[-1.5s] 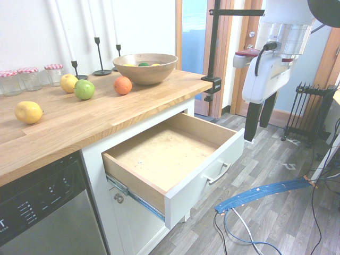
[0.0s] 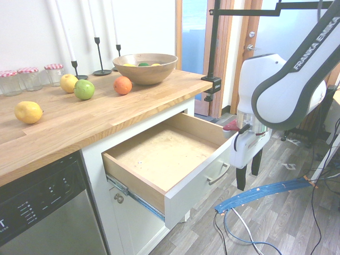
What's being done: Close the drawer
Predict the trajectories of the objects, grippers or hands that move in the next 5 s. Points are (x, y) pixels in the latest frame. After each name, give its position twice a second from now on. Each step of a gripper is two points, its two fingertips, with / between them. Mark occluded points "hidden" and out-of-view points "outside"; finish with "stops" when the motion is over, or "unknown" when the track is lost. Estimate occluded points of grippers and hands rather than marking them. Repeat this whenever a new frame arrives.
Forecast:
white-fronted wooden drawer: (173, 163) (173, 163) (173, 163) (173, 163) (173, 162) (172, 162) (171, 162) (164, 159) (155, 155) (147, 152) (141, 150)
gripper: (252, 172)/(241, 185) (236, 180)/(227, 193) (230, 180)/(221, 193) (228, 179)/(219, 193) (227, 182)/(221, 189) (225, 184)/(223, 186) (222, 184)/(222, 184) (212, 176)/(212, 176) (195, 169)/(195, 169) (186, 165)/(186, 165) (174, 162)/(174, 162)

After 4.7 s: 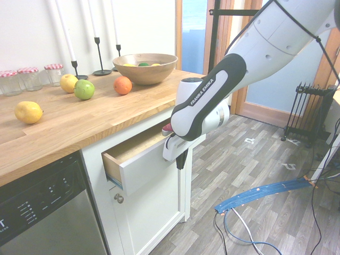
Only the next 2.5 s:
white-fronted wooden drawer: (144, 151) (138, 149) (134, 148) stops
gripper: (181, 166)/(181, 166) (171, 160)/(171, 160) (165, 156)/(165, 156) (166, 157)/(166, 157) (170, 162)/(170, 162) (188, 160)/(188, 160)

